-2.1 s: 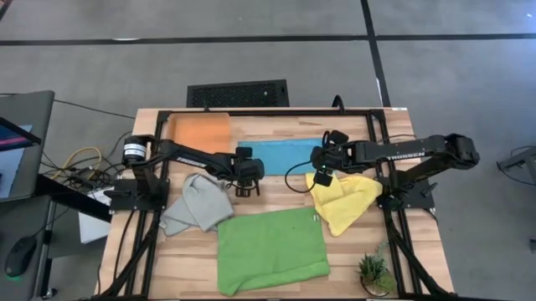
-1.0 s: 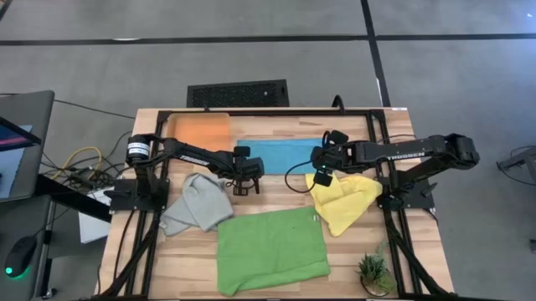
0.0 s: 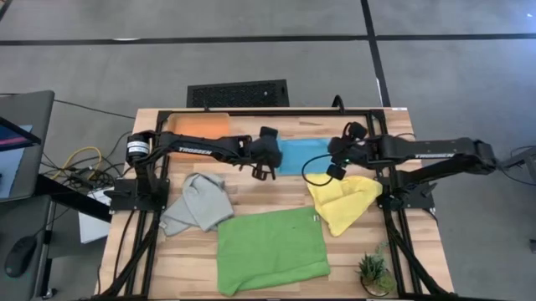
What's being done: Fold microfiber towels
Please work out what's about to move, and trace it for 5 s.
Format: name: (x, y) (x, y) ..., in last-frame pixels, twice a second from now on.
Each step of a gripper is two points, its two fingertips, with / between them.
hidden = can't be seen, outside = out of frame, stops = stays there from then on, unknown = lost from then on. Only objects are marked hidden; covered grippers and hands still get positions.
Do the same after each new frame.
blue microfiber towel: (294, 156) (301, 155) (304, 153) (306, 152) (309, 152) stops
robot's left gripper: (277, 152)/(277, 152) (285, 144)/(285, 144) (291, 137)/(291, 137) (295, 138)/(295, 138) (309, 132)/(309, 132) (309, 135)/(309, 135) (312, 135)/(312, 135) (314, 148)/(314, 148) (315, 149)/(315, 150) (316, 147)/(315, 154) (317, 151)/(315, 158)

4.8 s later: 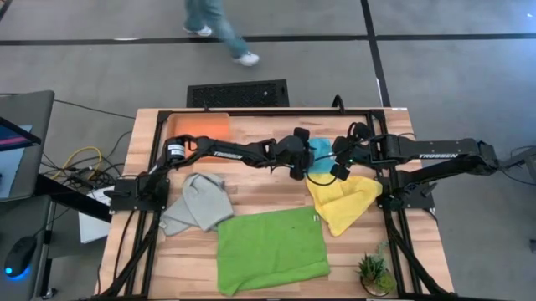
robot's left gripper: (316, 149)/(315, 156) (317, 147)/(316, 154) (309, 155)/(308, 162) (298, 146)/(297, 153) (278, 148)/(277, 154) (261, 137)/(261, 144) (251, 128)/(251, 135) stops
robot's right gripper: (334, 151)/(339, 142) (334, 151)/(339, 143) (334, 151)/(339, 142) (332, 151)/(338, 143) (320, 163)/(324, 155) (315, 160)/(319, 152) (309, 158)/(314, 150) (311, 159)/(316, 151) (315, 151)/(317, 148) (327, 157)/(327, 156) (326, 161)/(327, 159)

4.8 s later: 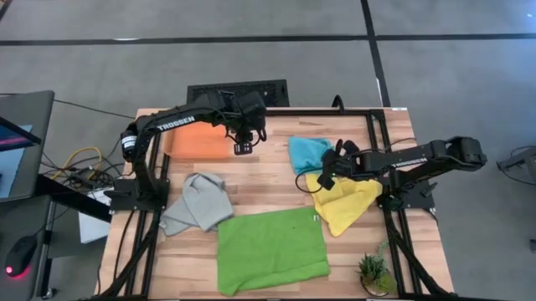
robot's left gripper: (250, 128)/(251, 136) (250, 128)/(251, 136) (254, 134)/(255, 141) (272, 144)/(274, 150) (274, 149)/(279, 150) (287, 156)/(291, 158) (287, 157)/(292, 158) (291, 157)/(296, 158) stops
robot's right gripper: (326, 161)/(327, 160) (324, 163)/(329, 157) (324, 162)/(331, 151) stops

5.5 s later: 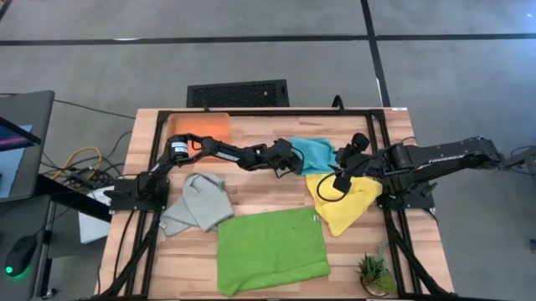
blue microfiber towel: (314, 156) (313, 156) (307, 152) (287, 142) (265, 135) (244, 134) (224, 133) (217, 132) (220, 132) (221, 132) (215, 134)
robot's left gripper: (296, 160)/(300, 162) (298, 160)/(298, 160) (295, 152)/(295, 152) (282, 140)/(282, 140) (262, 125)/(262, 125) (230, 116)/(230, 116) (208, 114)/(208, 114) (219, 110)/(219, 110) (221, 113)/(221, 113) (205, 120)/(205, 120) (193, 129)/(193, 129)
robot's right gripper: (328, 165)/(334, 153) (328, 165)/(334, 153) (328, 165)/(334, 153) (328, 165)/(334, 153) (329, 165)/(334, 153) (329, 165)/(334, 153) (326, 164)/(331, 152) (324, 160)/(329, 148) (325, 154)/(331, 142) stops

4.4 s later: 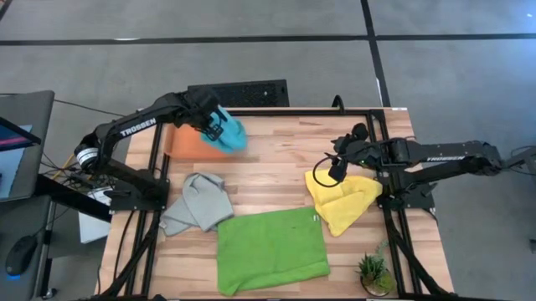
blue microfiber towel: (223, 131) (216, 134) (209, 136) (206, 137) (203, 138) stops
robot's left gripper: (208, 120)/(208, 120) (194, 127)/(194, 127) (188, 130)/(188, 130) (183, 136)/(183, 136) (182, 135)/(182, 135) (178, 135)/(183, 139) (193, 142)/(199, 147) (212, 186)/(215, 193) (219, 202)/(221, 209) stops
robot's right gripper: (325, 153)/(332, 141) (325, 153)/(332, 141) (325, 153)/(331, 141) (325, 153)/(331, 141) (325, 153)/(331, 141) (325, 153)/(331, 141) (322, 167)/(325, 153) (315, 201)/(313, 187) (307, 214)/(304, 201) (306, 215)/(304, 203) (306, 210)/(306, 207)

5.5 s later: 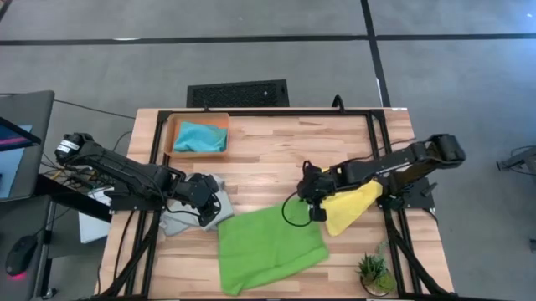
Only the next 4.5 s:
green microfiber towel: (271, 243) (274, 232) (274, 231) (275, 231) (276, 230) (278, 229) (279, 226) (280, 210) (277, 179) (274, 155)
yellow microfiber towel: (343, 199) (343, 198) (343, 198) (343, 198) (344, 198) (345, 197) (346, 196) (347, 193) (346, 190) (346, 188)
robot's left gripper: (218, 202)/(221, 209) (227, 196)/(230, 203) (244, 199)/(245, 206) (246, 211)/(245, 216) (235, 215)/(235, 220) (241, 215)/(240, 220) (237, 219)/(237, 219) (239, 204)/(239, 204) (241, 172)/(241, 172) (238, 141)/(238, 141)
robot's right gripper: (300, 201)/(300, 200) (306, 185)/(306, 184) (307, 185)/(307, 185) (307, 185)/(307, 184) (309, 184)/(309, 184) (311, 181)/(311, 181) (313, 179)/(313, 178) (312, 166)/(312, 165) (310, 149)/(310, 148) (317, 127)/(317, 126)

